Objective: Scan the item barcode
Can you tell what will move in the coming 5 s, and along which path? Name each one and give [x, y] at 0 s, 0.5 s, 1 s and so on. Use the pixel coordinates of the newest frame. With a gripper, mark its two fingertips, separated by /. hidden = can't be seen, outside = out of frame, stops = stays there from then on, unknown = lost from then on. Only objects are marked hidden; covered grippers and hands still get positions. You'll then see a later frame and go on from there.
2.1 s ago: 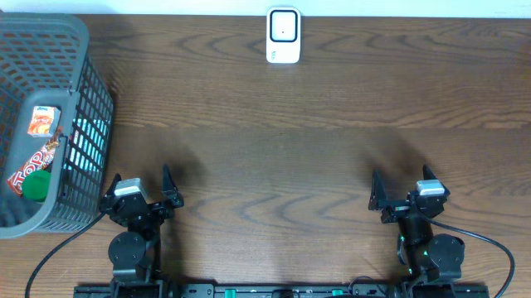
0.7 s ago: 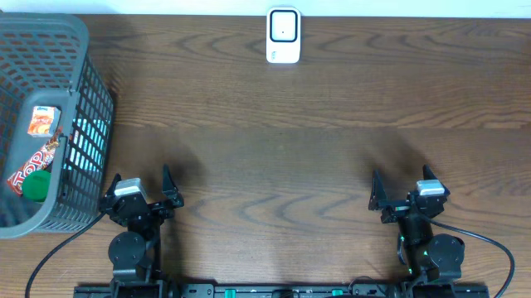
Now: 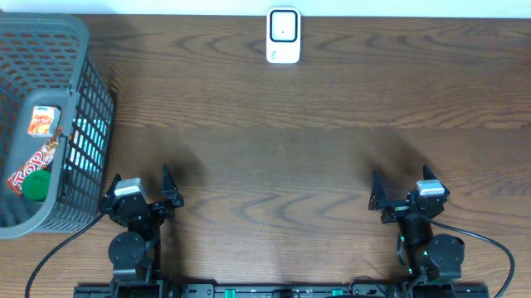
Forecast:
robot's left gripper: [120, 175]/[164, 166] [120, 175]/[164, 166] [120, 175]/[164, 166] [120, 175]/[164, 166] [120, 175]/[164, 166] [123, 174]/[166, 166] [153, 160]/[197, 170] [148, 137]/[193, 140] [150, 126]/[194, 123] [32, 90]/[86, 63] outside

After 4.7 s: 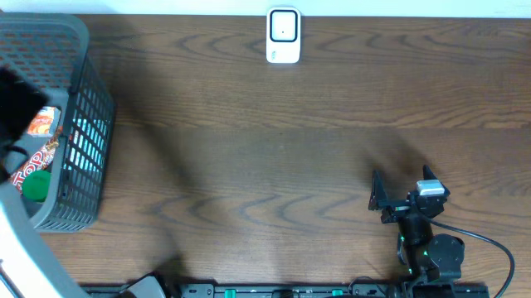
green-lidded jar: [39, 185] [39, 185] [39, 185] [39, 185] [39, 185] hidden hidden hidden [202, 78] [263, 123] [247, 137]
robot's left gripper: outside/[25, 91] outside/[7, 131] [12, 187]/[39, 149] [19, 197]/[46, 160] [32, 211]/[58, 177] [40, 208]/[58, 185] [6, 190]/[20, 159] [15, 93]/[13, 61] [224, 86]/[245, 70] [256, 127]/[281, 122] [223, 146]/[246, 133]

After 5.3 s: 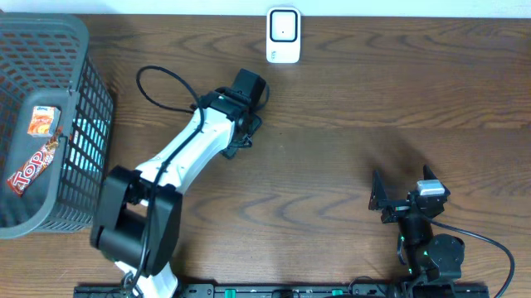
small orange tissue pack: [44, 121] [44, 121] [44, 121] hidden [44, 121] [44, 121] [44, 121] hidden hidden hidden [164, 38]
robot's left gripper: [228, 147]/[244, 127] [230, 166]/[251, 138] [222, 102]/[253, 71] outside/[15, 83] outside outside/[38, 102] [10, 123]/[52, 113] [22, 125]/[62, 116] [37, 124]/[55, 119] outside [118, 28]/[136, 32]

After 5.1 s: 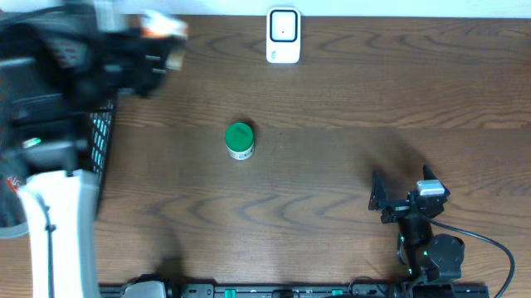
small orange tissue pack: [164, 38] [329, 121] [310, 139] [302, 147] stops
pale teal wipes packet: [85, 144] [85, 144] [85, 144] [85, 144] [85, 144] [85, 144] [85, 144] [85, 144] [85, 144] [84, 138] [84, 123]
robot's left gripper: [173, 35]/[188, 42] [322, 121]/[335, 129] [299, 142]/[315, 143] [285, 129]/[322, 128] [125, 7]/outside outside/[7, 88] [27, 164]/[38, 119] [40, 170]/[52, 129] [67, 176]/[79, 139] [72, 173]/[83, 137] [81, 149]/[88, 116]

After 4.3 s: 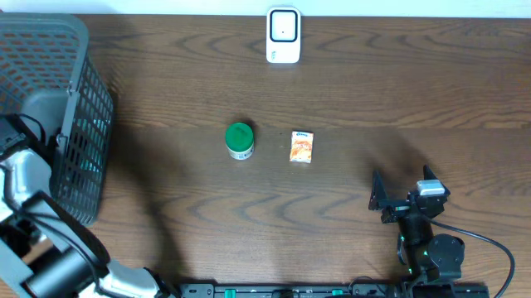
pale teal wipes packet: [85, 144] [84, 129] [84, 114] [63, 102] [43, 89] [46, 79] [145, 78] [243, 77] [310, 115] [323, 141] [332, 151]
robot's left gripper: [73, 179]/[85, 143] [75, 156]/[84, 122] [92, 141]/[95, 125] [98, 134]/[98, 133] [63, 110]/[64, 109] [35, 101]/[36, 100] [67, 78]/[68, 78] [222, 89]/[223, 89] [294, 128]/[295, 128] [309, 146]/[310, 146] [319, 146]/[320, 146]

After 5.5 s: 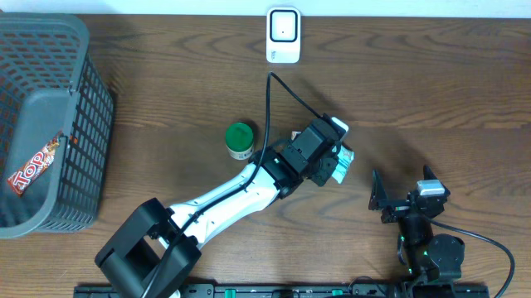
pale teal wipes packet: [339, 161] [348, 180] stops
robot's left gripper: [327, 154]/[329, 155] [335, 164]/[340, 167] [305, 108]/[336, 123] [96, 78]/[138, 59] outside/[11, 98] [27, 183]/[26, 145] [36, 176]/[35, 143] [35, 170]/[33, 137] [42, 172]/[37, 143] [41, 158]/[40, 157] [1, 119]/[1, 117]

